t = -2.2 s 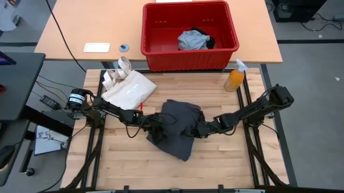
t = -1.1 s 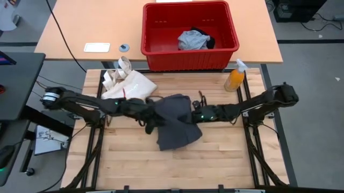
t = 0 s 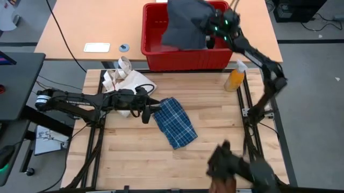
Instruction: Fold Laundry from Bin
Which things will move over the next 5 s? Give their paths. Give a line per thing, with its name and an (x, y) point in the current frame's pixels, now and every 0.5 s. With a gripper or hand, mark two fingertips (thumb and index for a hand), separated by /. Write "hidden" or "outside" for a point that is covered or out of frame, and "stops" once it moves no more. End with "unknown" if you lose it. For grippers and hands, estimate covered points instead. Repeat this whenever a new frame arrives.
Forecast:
dark gray folded garment: (188, 23) (189, 31) (189, 39) stops
blue plaid folded shorts: (175, 123) (175, 123) (175, 123) (175, 123) (175, 123) (175, 123) (175, 123) (175, 123) (175, 122) (175, 116) (176, 75)
hand on the right: (213, 176)/(223, 173) (211, 149)/(223, 146) (216, 152)/(234, 151) (221, 156)/(243, 155) outside outside outside outside outside outside outside
robot's left gripper: (161, 103)/(162, 108) (159, 99)/(161, 104) (158, 99)/(161, 104) (158, 100)/(160, 105) (159, 112)/(162, 116) (159, 120)/(162, 124) (157, 123)/(160, 128) (158, 122)/(161, 127) (158, 122)/(160, 127) (155, 119)/(157, 124) (156, 103)/(158, 108)
robot's right gripper: (192, 20)/(192, 21) (188, 32)/(189, 33) (196, 33)/(201, 36) (198, 33)/(206, 35) (185, 87)/(191, 81) (180, 117)/(185, 112) (179, 113)/(187, 109) (174, 118)/(180, 114) (172, 118)/(175, 116) (174, 115)/(174, 115) (179, 73)/(179, 73)

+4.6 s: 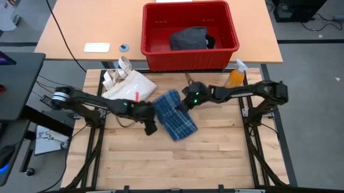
blue plaid folded shorts: (175, 115) (176, 65) (186, 36) (191, 33) stops
hand on the right: outside outside (206, 147)/(218, 145) (212, 148)/(228, 146) outside outside outside outside outside outside outside
robot's left gripper: (153, 118)/(156, 122) (156, 100)/(158, 104) (156, 96)/(158, 101) (154, 96)/(156, 101) (154, 95)/(157, 99) (139, 94)/(141, 98) (133, 91)/(135, 93) (133, 90)/(135, 93) (133, 92)/(135, 95) (133, 92)/(136, 97) (133, 94)/(136, 99)
robot's right gripper: (175, 110)/(175, 109) (181, 61)/(181, 61) (185, 14)/(186, 15) (191, 30)/(194, 34) (205, 29)/(212, 31) (228, 40)/(235, 39) (232, 74)/(233, 74) (227, 88)/(229, 89) (219, 93)/(220, 93) (217, 91)/(220, 90) (214, 97)/(218, 93)

